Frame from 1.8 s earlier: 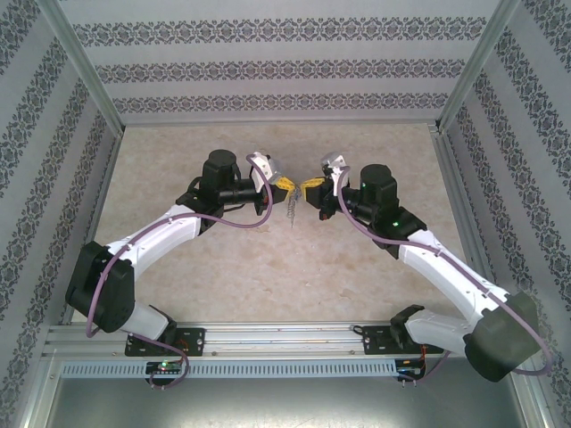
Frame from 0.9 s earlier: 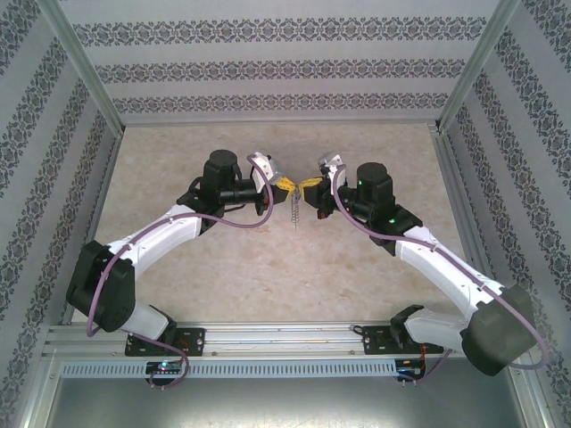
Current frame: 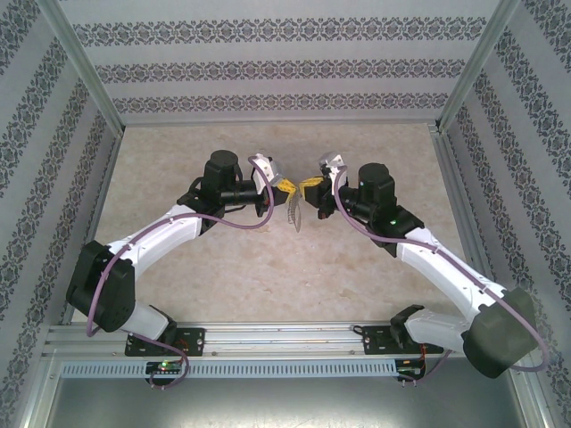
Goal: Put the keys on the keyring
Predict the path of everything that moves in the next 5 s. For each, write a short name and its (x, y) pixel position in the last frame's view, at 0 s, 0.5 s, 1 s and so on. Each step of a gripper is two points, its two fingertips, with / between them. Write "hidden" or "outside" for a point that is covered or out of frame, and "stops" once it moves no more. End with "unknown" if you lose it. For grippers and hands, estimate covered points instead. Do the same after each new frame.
key with blue head: (298, 193) (297, 193) (298, 194) (302, 199) (313, 214) (327, 234) (323, 239) (319, 238) stops
robot's right gripper: (301, 186)/(301, 186) (299, 188)/(299, 187) (300, 187)/(301, 187) (304, 192)/(304, 192) (318, 207)/(318, 206) (332, 228)/(333, 227) (330, 230)/(331, 230) (326, 230)/(327, 230) stops

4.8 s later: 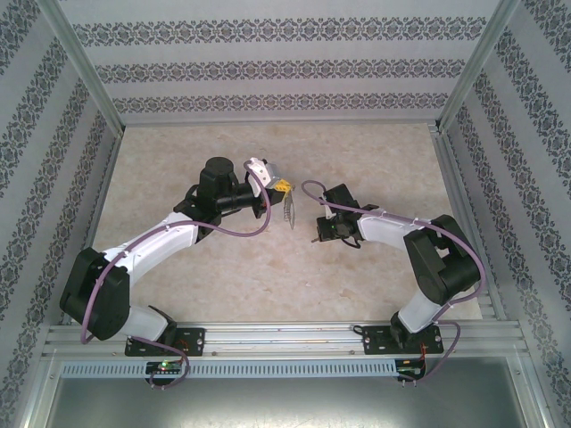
key with blue head: (319, 238) (318, 239) (318, 238) (323, 233) (318, 205) (314, 192) (307, 195) (302, 198) stops
robot's right gripper: (323, 230)/(325, 229) (323, 229)/(324, 229) (322, 229)/(324, 229) (323, 227)/(324, 227) (318, 191)/(318, 190) (316, 183)/(317, 182) (308, 186)/(308, 185) (302, 190)/(302, 189) (301, 188)/(301, 188) (300, 187)/(300, 187) (296, 184)/(297, 184)

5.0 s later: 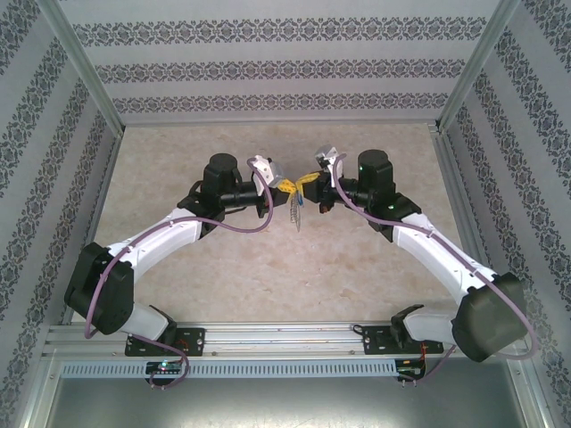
metal keyring holder with rings: (295, 209) (303, 218) (300, 212) (301, 214) stops
key with blue head: (300, 197) (293, 182) (303, 197) (304, 200) (304, 202) (303, 204) (303, 203) stops
robot's right gripper: (297, 184)/(297, 184) (299, 181)/(299, 181) (320, 175)/(320, 174) (309, 188)/(309, 187) (306, 192)/(306, 192) (303, 193)/(304, 192) (303, 190)/(304, 190) (304, 188)/(305, 187) (311, 183)/(312, 183) (315, 184)/(316, 184) (307, 188)/(307, 188)

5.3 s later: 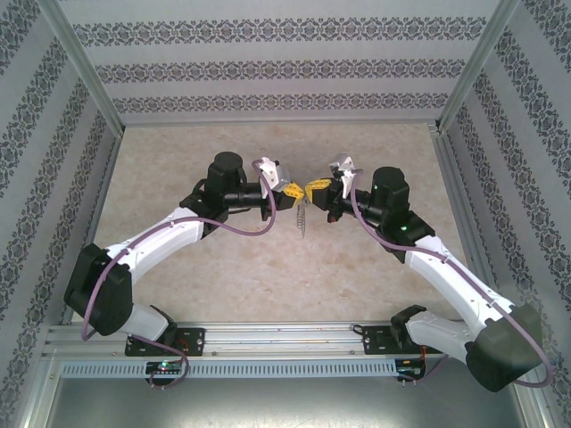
metal keyring holder with rings: (302, 216) (302, 215) (302, 215) (302, 214) (303, 209) (302, 204) (304, 204) (304, 205) (307, 202) (309, 199) (312, 196)
key with blue head: (305, 201) (306, 200) (306, 200) (307, 200) (307, 198) (310, 193) (308, 192) (309, 194) (312, 189) (315, 187) (319, 187)
robot's left gripper: (303, 195)/(303, 195) (304, 195)/(304, 196) (303, 194)/(303, 194) (303, 192)/(303, 192) (304, 187)/(304, 187) (304, 180)/(304, 180) (305, 180)/(305, 180) (305, 181)/(306, 181) (300, 170)/(305, 179) (273, 149)/(296, 162) (272, 146)/(293, 138)
robot's right gripper: (306, 188)/(306, 188) (305, 191)/(306, 190) (307, 190)/(307, 189) (310, 189)/(310, 189) (318, 190)/(327, 183) (318, 182)/(326, 175) (312, 182)/(317, 174) (308, 183)/(309, 179) (309, 179)/(309, 179) (318, 179)/(318, 179) (321, 181)/(321, 181)

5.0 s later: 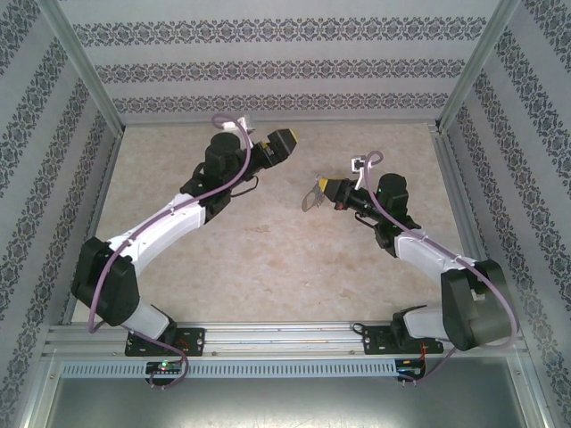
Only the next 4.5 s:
metal keyring holder with rings: (312, 196) (309, 190) (304, 184) (298, 173) (296, 170) (296, 171) (295, 173) stops
key with blue head: (319, 187) (316, 182) (311, 173) (303, 163) stops
robot's left gripper: (273, 145)/(294, 136) (279, 141)/(298, 125) (278, 135)/(295, 117) (256, 138)/(269, 125) (273, 135)/(277, 133) (281, 140)/(281, 140) (289, 148)/(289, 149) (294, 151)/(294, 152) stops
robot's right gripper: (321, 181)/(321, 181) (319, 173)/(319, 173) (313, 163)/(313, 163) (305, 150)/(305, 150) (301, 152)/(301, 152) stops

